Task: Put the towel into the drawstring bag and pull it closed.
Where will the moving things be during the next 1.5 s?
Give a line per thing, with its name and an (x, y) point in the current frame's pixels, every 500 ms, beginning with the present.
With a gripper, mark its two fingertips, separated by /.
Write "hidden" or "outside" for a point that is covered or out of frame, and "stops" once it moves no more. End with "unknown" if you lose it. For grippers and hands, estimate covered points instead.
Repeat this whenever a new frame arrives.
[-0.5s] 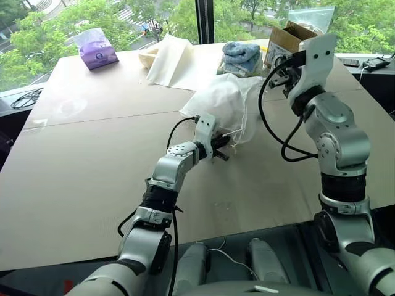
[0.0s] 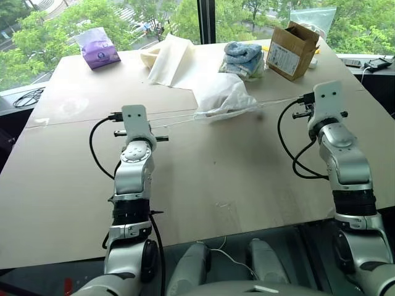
white drawstring bag: (223, 97) (231, 102) (230, 105) (230, 106)
left gripper: (141, 125)/(144, 125) (118, 123)/(120, 123) (110, 126)/(113, 126) (107, 128)/(109, 128)
right gripper: (310, 103)/(313, 103) (336, 110)/(338, 111) (332, 117)/(334, 117) (328, 121)/(330, 123)

